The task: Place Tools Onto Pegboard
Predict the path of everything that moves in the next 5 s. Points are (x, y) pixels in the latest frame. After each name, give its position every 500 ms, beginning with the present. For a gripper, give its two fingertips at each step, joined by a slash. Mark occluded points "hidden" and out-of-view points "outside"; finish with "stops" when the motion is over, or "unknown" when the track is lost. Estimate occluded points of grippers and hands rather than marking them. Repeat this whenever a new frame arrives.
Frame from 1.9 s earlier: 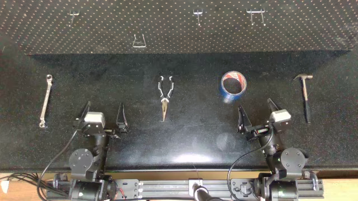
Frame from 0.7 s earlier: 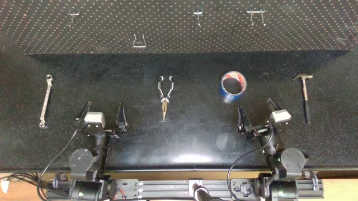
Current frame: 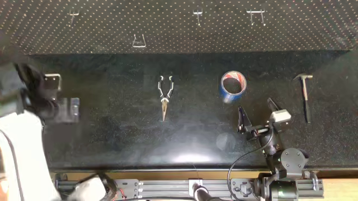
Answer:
silver wrench: hidden (46, 101) (58, 95) (69, 88) (75, 72) (80, 52) (82, 41) (84, 35) (84, 32) stops
needle-nose pliers: (165, 97) (165, 97) (165, 97) (165, 97) (165, 97) (165, 97) (165, 97) (165, 97) (165, 97) (165, 97) (160, 87)
robot's left gripper: (42, 112)/(76, 110) (33, 109)/(59, 109) (50, 108)/(50, 108) (73, 81)/(73, 81) (83, 67)/(84, 67) (83, 61)/(84, 61) (74, 56)/(98, 52) (145, 102)/(171, 97) (153, 88)/(178, 91) (155, 91)/(180, 89) (158, 90)/(176, 89)

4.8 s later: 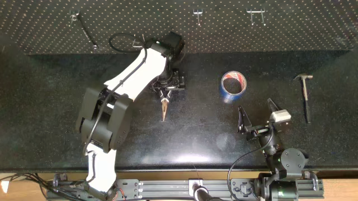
needle-nose pliers: (165, 97) (152, 72) (139, 48) (131, 34) (129, 36) (132, 38) (133, 34) (131, 30) (130, 29) (132, 30) (134, 32)
robot's left gripper: (155, 90)/(179, 88) (160, 90)/(173, 89) (148, 78)/(163, 77) (108, 33)/(124, 26) (117, 27)/(132, 20) (123, 32)/(137, 25) (123, 25)/(137, 18) (118, 20)/(133, 13) (119, 16)/(134, 10) (120, 22)/(134, 15) (123, 25)/(138, 20)

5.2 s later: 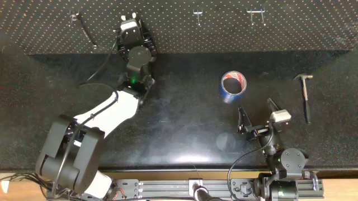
needle-nose pliers: (136, 33) (139, 40) stops
blue tape roll: (233, 87) (233, 87) (233, 87) (233, 87) (232, 87) (232, 87) (229, 79) (219, 54) (213, 32) (199, 21) (199, 23)
robot's left gripper: (126, 26)/(140, 21) (91, 72)/(125, 68) (79, 105)/(107, 100) stops
robot's right gripper: (239, 106)/(266, 100) (239, 107)/(266, 100) (239, 107)/(266, 100) (239, 106)/(266, 100) (237, 87)/(262, 86) (207, 84)/(227, 82) (216, 81)/(217, 81) (204, 56)/(205, 55) (198, 28)/(199, 28) (185, 17)/(186, 17) (180, 20)/(187, 22)

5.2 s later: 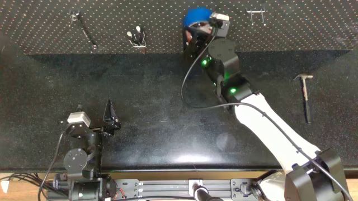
claw hammer: (305, 96) (305, 96) (305, 96) (304, 95) (301, 92) (299, 89) (282, 51) (263, 33) (256, 29) (255, 27) (255, 27)
robot's right gripper: (182, 26)/(189, 27) (209, 74)/(223, 74) (290, 110)/(319, 112) (293, 110)/(318, 110) (298, 108)/(318, 108) (306, 106)/(307, 106) (266, 57)/(267, 57) (247, 49)/(248, 49) (248, 47)/(249, 47) (241, 90)/(268, 85) (240, 106)/(266, 100)

